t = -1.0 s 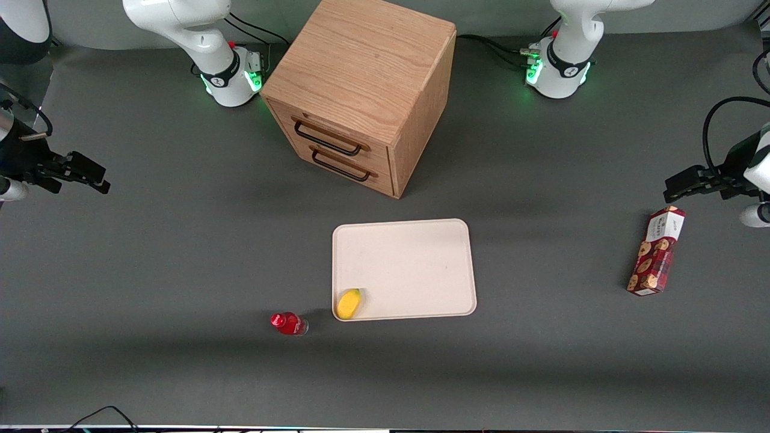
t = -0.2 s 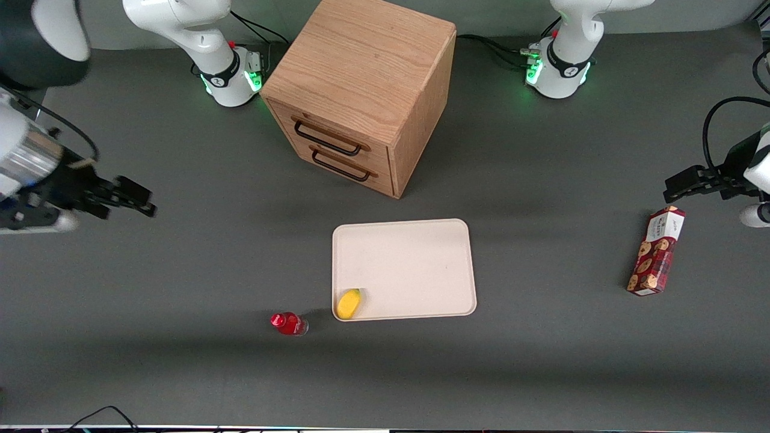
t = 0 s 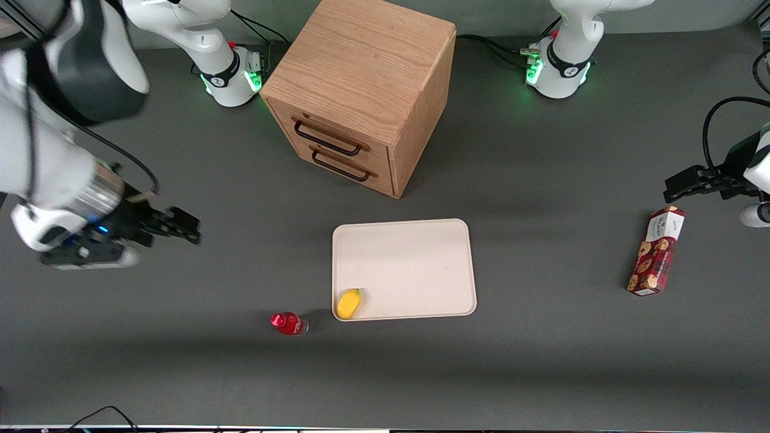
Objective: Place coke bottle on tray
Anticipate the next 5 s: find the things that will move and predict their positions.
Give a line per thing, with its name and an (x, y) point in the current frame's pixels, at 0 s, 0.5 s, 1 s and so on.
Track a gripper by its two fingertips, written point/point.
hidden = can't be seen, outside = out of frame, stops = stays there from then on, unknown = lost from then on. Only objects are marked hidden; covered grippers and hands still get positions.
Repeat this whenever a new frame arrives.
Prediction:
red coke bottle: (289, 324) (289, 324) (289, 324) (289, 324) (289, 325) (279, 317) (254, 279) (274, 241) (334, 236) (345, 251) (344, 253)
gripper: (156, 244)/(200, 242) (233, 304)/(274, 301) (261, 323)/(299, 320) (258, 324)/(296, 321) (271, 323)/(292, 322) (270, 322)/(284, 321) (222, 273)/(239, 273) (257, 225)/(272, 227) (321, 226)/(336, 229) (336, 247)/(349, 250) (336, 250)/(348, 252)

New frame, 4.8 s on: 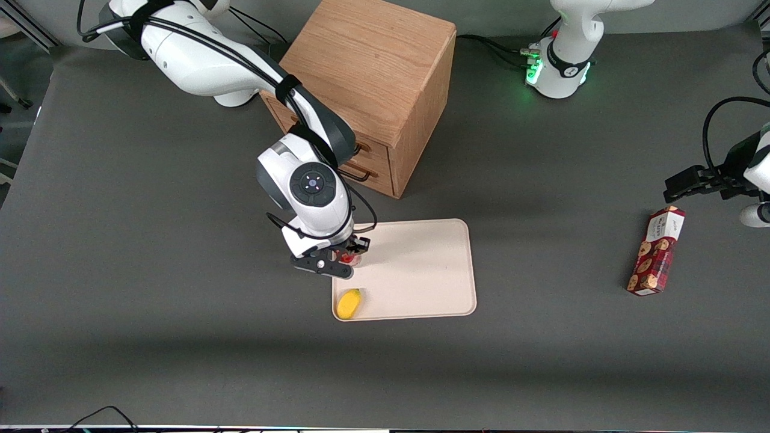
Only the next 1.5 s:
gripper: (338, 249)/(350, 252) (334, 249)/(347, 252) (320, 250)/(356, 258) (228, 238)/(271, 242)

